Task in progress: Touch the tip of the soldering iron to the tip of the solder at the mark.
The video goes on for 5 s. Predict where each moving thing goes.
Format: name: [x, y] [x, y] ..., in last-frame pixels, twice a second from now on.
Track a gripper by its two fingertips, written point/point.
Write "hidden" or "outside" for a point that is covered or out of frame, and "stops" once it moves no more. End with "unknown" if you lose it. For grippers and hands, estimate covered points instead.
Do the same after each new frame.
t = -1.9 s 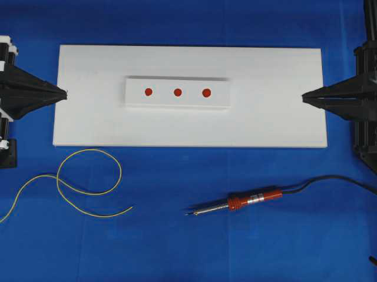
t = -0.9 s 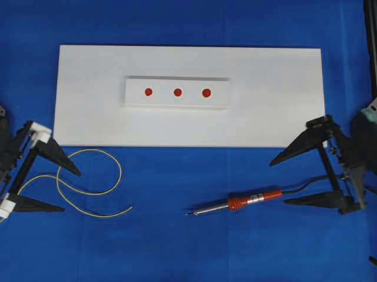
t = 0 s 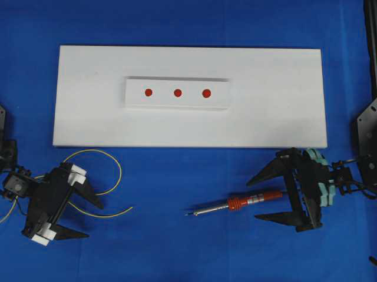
red-handled soldering iron: [240, 203] [240, 203] [240, 203] [250, 204] [255, 186] [249, 131] [248, 93] [248, 89] [247, 86] [247, 86] [242, 85]
yellow solder wire: [73, 187] [73, 187] [73, 186] [71, 187] [71, 185] [73, 166] [77, 154] stops
robot's left gripper: [100, 207]/[82, 239] [97, 211]/[87, 230] [91, 217]/[90, 220] [89, 215]/[87, 218] [90, 202]/[89, 205] [126, 147]/[126, 151] [128, 101]/[128, 105] [127, 94]/[128, 97] [129, 98]/[130, 101] [126, 104]/[126, 107] [126, 104]/[127, 107]
robot's right gripper: [258, 219]/[251, 181] [249, 213]/[246, 188] [248, 204]/[247, 199] [258, 208]/[257, 203] [262, 190]/[262, 185] [254, 133]/[255, 128] [253, 95]/[254, 91] [251, 91]/[253, 87] [253, 92]/[254, 87] [253, 92]/[254, 87] [250, 91]/[251, 87]

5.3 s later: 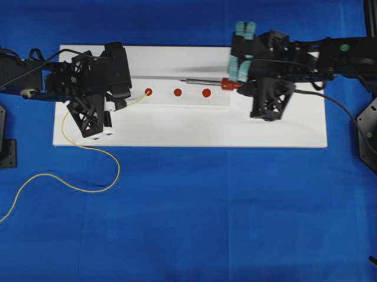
red-handled soldering iron: [233, 85] [209, 89] [202, 90] [201, 90] [201, 90] [201, 90] [201, 90] [201, 90] [201, 90] [205, 89] [222, 87]
robot's left gripper: [126, 104]/[127, 108] [126, 104]/[127, 108] [126, 104]/[127, 108] [126, 104]/[127, 108] [126, 104]/[127, 108] [126, 104]/[126, 108] [126, 104]/[126, 108] [126, 104]/[126, 108] [120, 102]/[121, 106] [111, 103]/[112, 107] [111, 104]/[112, 107]
robot's right gripper: [238, 90]/[239, 86] [212, 93]/[213, 88] [206, 93]/[207, 89] [206, 94]/[206, 90] [206, 94]/[206, 89] [206, 94]/[206, 90] [206, 94]/[206, 89] [206, 94]/[206, 90] [206, 94]/[206, 89] [206, 94]/[207, 89] [234, 92]/[235, 87]

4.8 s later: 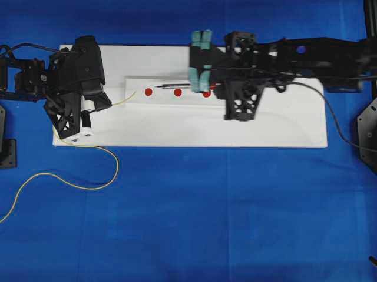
red-handled soldering iron: [210, 87] [238, 88] [238, 87] [238, 86] [237, 87] [234, 90] [231, 92] stops
yellow solder wire: [69, 151] [69, 151] [80, 151] [86, 152] stops
robot's left gripper: [111, 104]/[112, 107] [112, 103]/[112, 107] [139, 101]/[139, 105] [156, 105]/[156, 108] stops
robot's right gripper: [216, 90]/[217, 86] [244, 93]/[245, 88] [245, 91]/[246, 87] [244, 91]/[245, 86] [243, 92]/[244, 87] [241, 95]/[242, 91] [237, 96]/[238, 92] stops

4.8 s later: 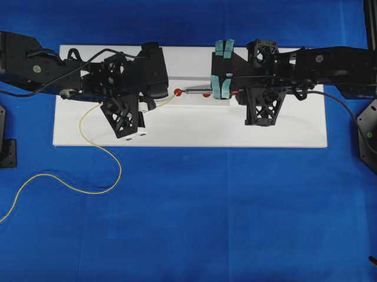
red-handled soldering iron: [229, 92] [229, 92] [229, 92] [229, 92] [247, 90] [267, 88] [272, 89] [270, 90] [267, 91] [261, 93] [258, 93]
yellow solder wire: [88, 152] [88, 152] [85, 151] [81, 151] [80, 152] [82, 152] [95, 151] [105, 150] stops
robot's left gripper: [157, 105]/[157, 109] [157, 105]/[157, 108] [155, 103]/[156, 106] [136, 104]/[137, 107] [137, 104]/[138, 107] [140, 103]/[140, 107] [175, 103]/[176, 106] [191, 106]/[192, 109] [188, 104]/[188, 107] stops
robot's right gripper: [237, 96]/[238, 92] [237, 96]/[238, 92] [237, 96]/[238, 92] [237, 96]/[238, 92] [249, 93]/[249, 88] [278, 95]/[279, 90] [278, 95]/[279, 90] [277, 95]/[278, 90] [275, 97]/[276, 92] [268, 99]/[269, 94] [266, 99]/[267, 94]

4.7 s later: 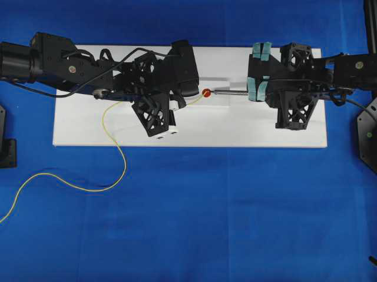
red-handled soldering iron: [258, 93] [258, 93] [258, 93] [258, 93] [258, 93] [258, 93] [259, 92] [263, 89] [273, 99] [256, 156] [243, 203]
yellow solder wire: [104, 150] [104, 150] [104, 150] [104, 150] [104, 150] [103, 150] [97, 149] [90, 147] [86, 152] [79, 174] [78, 195]
robot's left gripper: [188, 104]/[188, 107] [187, 104]/[188, 107] [187, 104]/[188, 107] [188, 104]/[188, 107] [187, 104]/[188, 107] [188, 104]/[188, 107] [166, 101]/[167, 104] [154, 102]/[155, 105] [150, 111]/[150, 114] [127, 188]/[127, 192] [120, 219]/[119, 222]
robot's right gripper: [266, 99]/[267, 94] [266, 99]/[267, 94] [266, 99]/[267, 94] [266, 99]/[267, 94] [266, 99]/[267, 94] [266, 99]/[267, 94] [266, 99]/[267, 94] [273, 93]/[274, 88] [277, 94]/[278, 89] [263, 168]/[263, 162] [248, 210]/[247, 205]

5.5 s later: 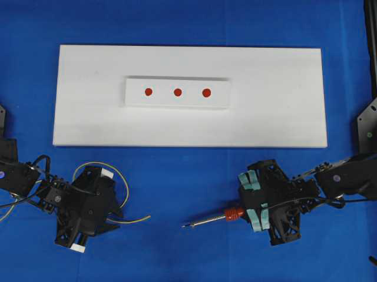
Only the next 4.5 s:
robot's left gripper: [121, 218]/[117, 229] [120, 211]/[107, 244] [106, 165]/[92, 201] [59, 99]/[53, 138] [49, 101]/[43, 139] stops
robot's right gripper: [243, 216]/[242, 211] [248, 230]/[242, 194] [262, 177]/[258, 135] [308, 123]/[311, 80] [309, 131]/[311, 92] stops

